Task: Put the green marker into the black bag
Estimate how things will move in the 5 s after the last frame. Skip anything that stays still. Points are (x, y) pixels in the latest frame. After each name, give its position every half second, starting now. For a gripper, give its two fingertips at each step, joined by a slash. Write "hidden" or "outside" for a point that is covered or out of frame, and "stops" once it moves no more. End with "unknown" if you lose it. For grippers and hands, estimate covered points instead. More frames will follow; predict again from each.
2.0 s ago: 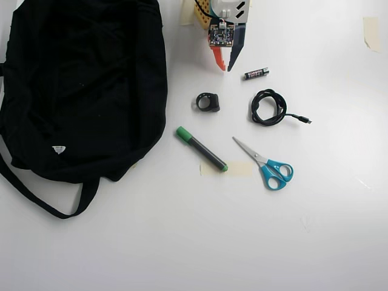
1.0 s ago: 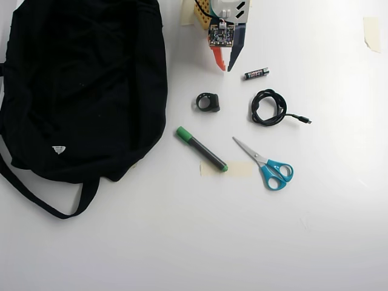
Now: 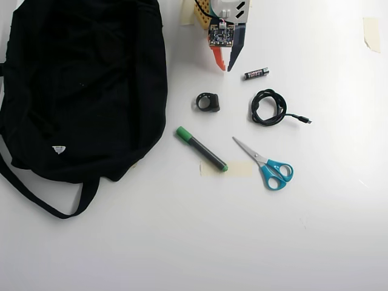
gripper: (227, 71)/(227, 71) (228, 76)/(228, 76) (233, 79)/(233, 79) (241, 87)/(241, 87) (251, 117)/(251, 117) (253, 155)/(252, 155) (252, 186)/(252, 186) (250, 187)/(250, 187) (248, 187)/(248, 187) (234, 157)/(234, 157) (231, 127)/(230, 127)

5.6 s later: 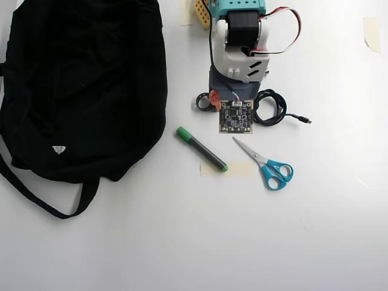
gripper: (230, 121)/(230, 121) (229, 121)/(229, 121) (226, 121)/(226, 121) (214, 120)/(214, 120) (194, 130)/(193, 131) (193, 136)/(183, 144) (201, 138)/(191, 148) (209, 133)/(196, 147) (210, 136)/(198, 151) (209, 141)/(198, 155) (209, 141)/(198, 156)

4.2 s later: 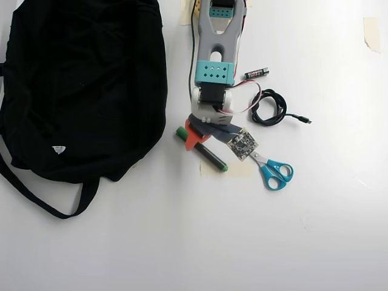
green marker: (202, 149) (202, 149) (202, 149) (202, 149) (202, 149) (204, 147) (205, 145) (206, 144) (207, 143) (208, 141) (211, 142)
gripper: (209, 138)/(198, 152) (209, 141)/(198, 155) (208, 141)/(198, 155) (205, 141)/(194, 156) (205, 141)/(196, 153) (205, 141)/(199, 149) (205, 141)/(202, 146) (205, 141)/(203, 144) (205, 141)/(203, 144) (204, 137)/(202, 140) (206, 137)/(204, 139)

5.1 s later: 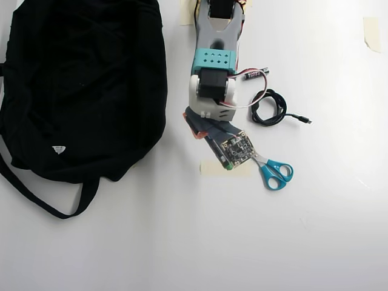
green marker: (212, 142) (215, 145) (221, 126) (223, 102) (203, 86) (155, 75) (134, 68) (114, 62) (101, 58) stops
gripper: (209, 137)/(206, 140) (214, 138)/(211, 140) (218, 130)/(215, 132) (229, 97)/(225, 99) (209, 90)/(205, 91) (161, 76)/(157, 75) (102, 52)/(99, 49) (104, 61)/(92, 52) (195, 94)/(195, 94) (224, 70)/(224, 70) (227, 65)/(227, 65)

